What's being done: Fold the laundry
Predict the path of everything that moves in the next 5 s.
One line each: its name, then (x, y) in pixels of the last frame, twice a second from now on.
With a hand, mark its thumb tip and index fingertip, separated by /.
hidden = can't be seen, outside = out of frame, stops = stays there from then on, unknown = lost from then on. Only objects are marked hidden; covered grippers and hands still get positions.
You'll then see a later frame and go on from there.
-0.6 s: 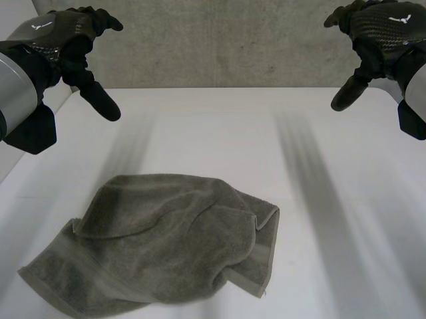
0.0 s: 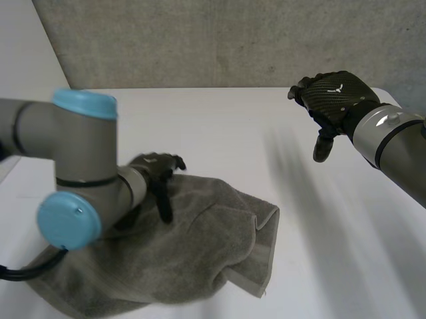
gray towel: (160, 243) (208, 187) (243, 147) (229, 166) (215, 186) (210, 193) (211, 182) (206, 183) (196, 194) (187, 205) (183, 208)
left robot hand: (167, 219)/(184, 167) (165, 130)/(183, 95) (163, 72)/(182, 47) (160, 141)/(175, 97) (157, 210)/(168, 147) (160, 235)/(164, 168) (179, 223)/(179, 157) (180, 202)/(178, 146) (165, 180)/(166, 141) (150, 158)/(154, 137) (130, 167)/(132, 138)
right robot hand: (319, 159)/(290, 96) (319, 155)/(293, 91) (313, 159)/(290, 96) (283, 195)/(263, 139) (252, 232)/(236, 182) (231, 228)/(222, 195) (237, 164)/(223, 142) (240, 158)/(220, 127) (237, 185)/(214, 141) (233, 212)/(208, 154) (235, 236)/(208, 178)

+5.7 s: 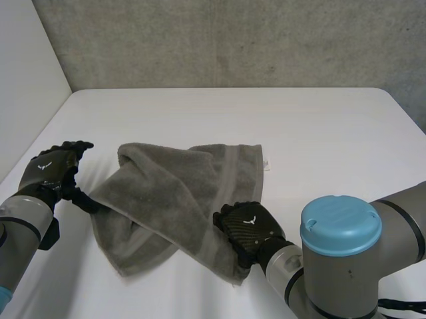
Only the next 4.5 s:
gray towel: (183, 206) (183, 206) (178, 200) (178, 194) (216, 169) (235, 163) (230, 169) (224, 174) (222, 176) (225, 174)
left robot hand: (97, 209)/(91, 145) (97, 217)/(93, 155) (98, 220)/(95, 159) (107, 229)/(106, 170) (115, 231)/(113, 174) (116, 209)/(119, 191) (114, 204)/(118, 188) (112, 199)/(117, 185) (111, 184)/(117, 169) (111, 151)/(117, 136)
right robot hand: (242, 268)/(216, 223) (236, 264)/(213, 231) (238, 227)/(224, 206) (260, 163)/(251, 147) (309, 88)/(298, 70) (319, 77)/(306, 63) (320, 128)/(303, 112) (320, 178)/(301, 162) (290, 213)/(271, 182) (214, 224)/(198, 158)

